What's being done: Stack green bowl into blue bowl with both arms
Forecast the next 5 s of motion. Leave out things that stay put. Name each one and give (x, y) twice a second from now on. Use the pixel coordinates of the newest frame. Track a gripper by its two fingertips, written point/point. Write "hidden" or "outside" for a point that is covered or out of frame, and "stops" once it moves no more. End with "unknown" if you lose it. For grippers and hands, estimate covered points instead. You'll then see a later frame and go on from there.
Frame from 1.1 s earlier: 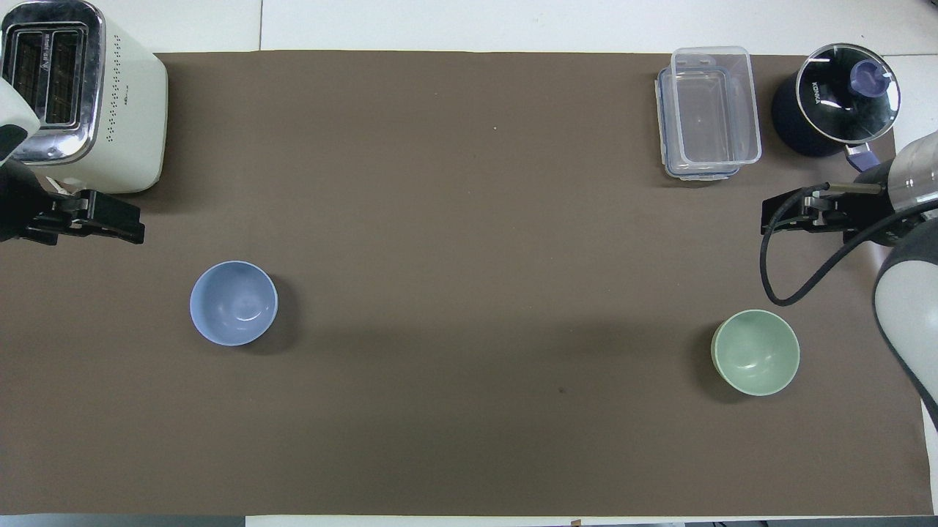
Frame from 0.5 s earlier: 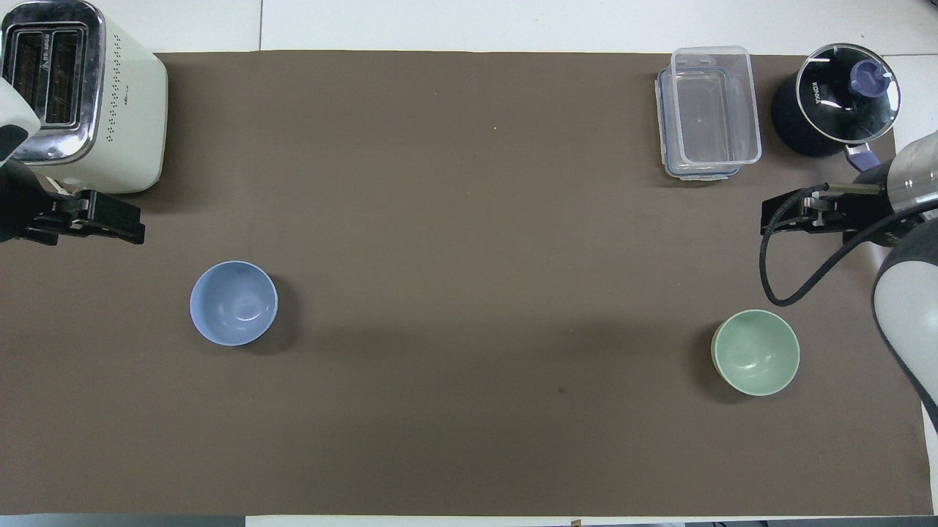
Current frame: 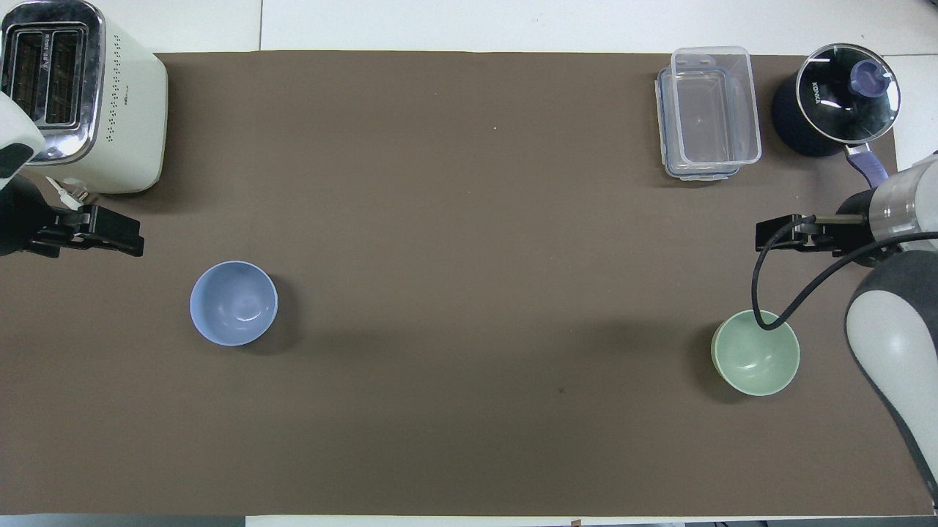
blue bowl: (233, 303) (233, 303) (233, 303) (233, 303) (238, 292) (355, 294) (474, 303) (484, 310) stops
green bowl: (756, 353) (756, 353) (756, 353) (756, 353) (756, 353) (762, 333) (753, 304) (688, 276) (613, 275) (521, 293) (494, 303)
robot's left gripper: (133, 246)/(53, 248) (175, 292)/(115, 289) (214, 299)/(161, 294) (213, 301)/(181, 297) (199, 293)/(197, 293) (315, 262)/(313, 262) (441, 309)/(439, 309) (452, 310)/(437, 312) (370, 261)/(310, 273) (217, 213)/(149, 232) (174, 246)/(94, 251)
robot's right gripper: (833, 247)/(761, 242) (826, 297)/(764, 300) (820, 326)/(764, 329) (821, 342)/(768, 348) (801, 349)/(780, 352) (801, 340)/(798, 340) (798, 294)/(795, 294) (739, 272)/(735, 272) (658, 277)/(654, 277) (561, 296)/(558, 295) (535, 307)/(532, 307)

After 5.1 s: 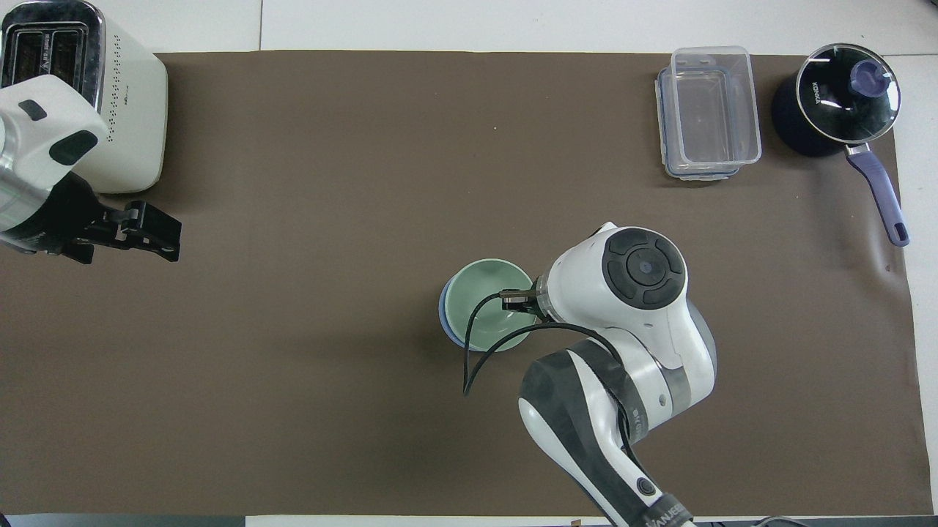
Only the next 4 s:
robot's left gripper: (169, 252)/(88, 255) (129, 285)/(39, 285) (154, 251)/(75, 254) (163, 262)/(87, 265) stops
robot's right gripper: (535, 308)/(532, 307) (529, 300)/(526, 300) (523, 306)/(520, 306) (528, 307)/(515, 308) (582, 285)/(527, 286) (692, 254)/(634, 248) (764, 229)/(697, 223) (813, 222)/(739, 213) (838, 229)/(761, 222)

